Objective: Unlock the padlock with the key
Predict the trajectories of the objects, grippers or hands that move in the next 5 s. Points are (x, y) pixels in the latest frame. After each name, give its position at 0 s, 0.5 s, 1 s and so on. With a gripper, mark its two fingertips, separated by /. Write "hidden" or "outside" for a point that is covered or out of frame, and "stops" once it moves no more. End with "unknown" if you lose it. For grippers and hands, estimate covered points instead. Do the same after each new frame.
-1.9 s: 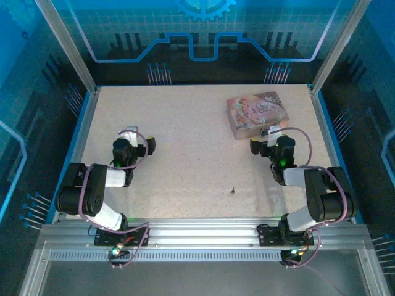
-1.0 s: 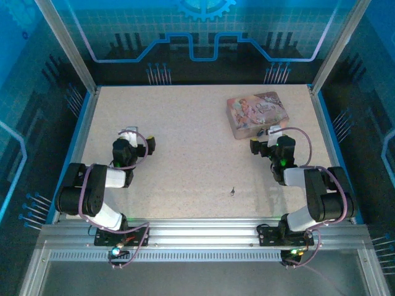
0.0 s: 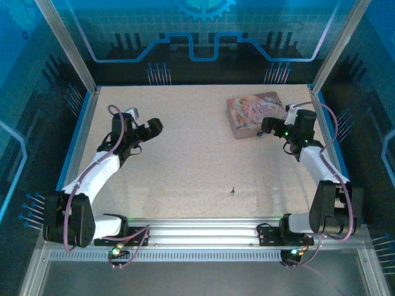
pink illustrated tin box: (257, 115) (257, 115) (257, 115) (257, 115) (257, 115) (253, 115) (242, 120) (225, 128) (210, 134) (206, 136) (206, 136)
small metal padlock: (260, 133) (263, 132) (261, 133) (264, 132) (263, 132) (258, 133) (247, 139) (229, 147) (218, 153) (212, 155) (213, 155)
robot's left gripper: (141, 132)/(159, 124) (186, 129)/(203, 123) (214, 130)/(228, 124) (220, 126)/(234, 121) (224, 126)/(237, 120) (226, 126)/(238, 121) (219, 133)/(230, 128) (200, 142)/(213, 136) (186, 150)/(199, 144) (180, 149)/(196, 142) (171, 142)/(187, 136)
robot's right gripper: (266, 121)/(285, 124) (267, 110)/(284, 116) (267, 106)/(282, 111) (269, 105)/(286, 110) (269, 103)/(286, 108) (267, 111)/(279, 113) (257, 117)/(269, 118) (239, 126)/(251, 126) (224, 132)/(236, 130) (221, 135)/(238, 133) (228, 155)/(244, 153)

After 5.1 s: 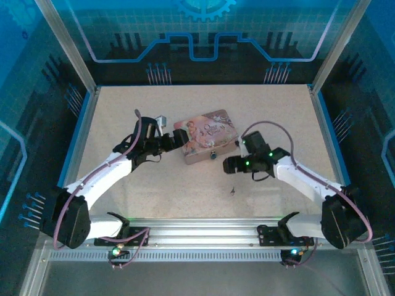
small metal key: (233, 191) hidden hidden hidden hidden hidden hidden (231, 171) (220, 160) (215, 160) (215, 159)
robot's left gripper: (170, 144)/(187, 137) (169, 148)/(185, 141) (169, 148)/(185, 142) (169, 148)/(185, 142) (169, 148)/(185, 142) (169, 149)/(185, 142) (169, 150)/(185, 143) (179, 145)/(192, 141) (205, 148)/(213, 149) (214, 153)/(220, 153) (218, 151)/(218, 151)
robot's right gripper: (227, 166)/(243, 164) (230, 189)/(246, 187) (226, 190)/(239, 187) (231, 192)/(242, 190) (234, 193)/(240, 192) (236, 192)/(239, 192) (240, 192)/(240, 191) (232, 174)/(233, 174) (222, 164)/(222, 164) (217, 162)/(217, 162) (216, 162)/(217, 161)

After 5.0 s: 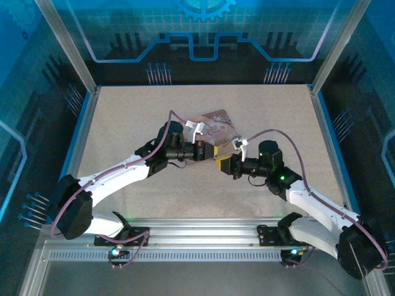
small metal padlock: hidden hidden hidden (212, 155) (212, 155) (214, 155) (207, 159) (206, 160) stops
small metal key: (215, 159) (216, 159) (216, 159) (234, 158) (249, 165) (251, 166) (250, 168) (246, 167) (239, 159) (229, 145) (226, 142)
robot's left gripper: (218, 151)/(218, 151) (218, 150)/(218, 150) (215, 150)/(219, 150) (212, 132)/(225, 135) (228, 129)/(243, 135) (232, 136)/(245, 143) (231, 144)/(244, 152) (228, 147)/(242, 156) (211, 146)/(228, 155) (189, 163)/(206, 164) (187, 156)/(203, 155)
robot's right gripper: (216, 162)/(217, 161) (216, 160)/(217, 159) (217, 160)/(217, 160) (236, 161)/(236, 161) (250, 168)/(251, 168) (252, 170)/(252, 170) (251, 171)/(251, 171) (248, 171)/(248, 171) (240, 163)/(240, 163) (229, 148)/(230, 148) (227, 145)/(227, 145)

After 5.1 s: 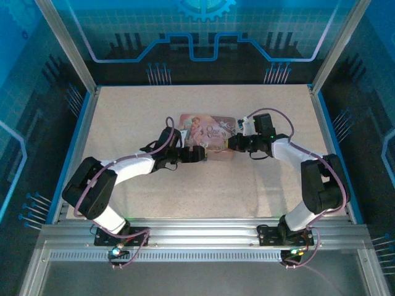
small metal key: (225, 142) (225, 142) (225, 142) (225, 142) (225, 142) (225, 142) (227, 141) (226, 150) (222, 164) (220, 164) (219, 162)
robot's left gripper: (188, 155)/(203, 154) (197, 157)/(212, 159) (200, 159)/(213, 160) (203, 158)/(213, 160) (205, 158)/(214, 159) (207, 158)/(214, 158) (208, 158)/(213, 158) stops
robot's right gripper: (227, 145)/(227, 145) (226, 145)/(226, 145) (227, 145)/(227, 145) (227, 144)/(227, 145) (227, 144)/(227, 144) (227, 144)/(227, 144) (227, 145)/(228, 145) (229, 152)/(229, 152) (222, 166)/(223, 166) (219, 165)/(220, 165) (221, 162)/(221, 162)

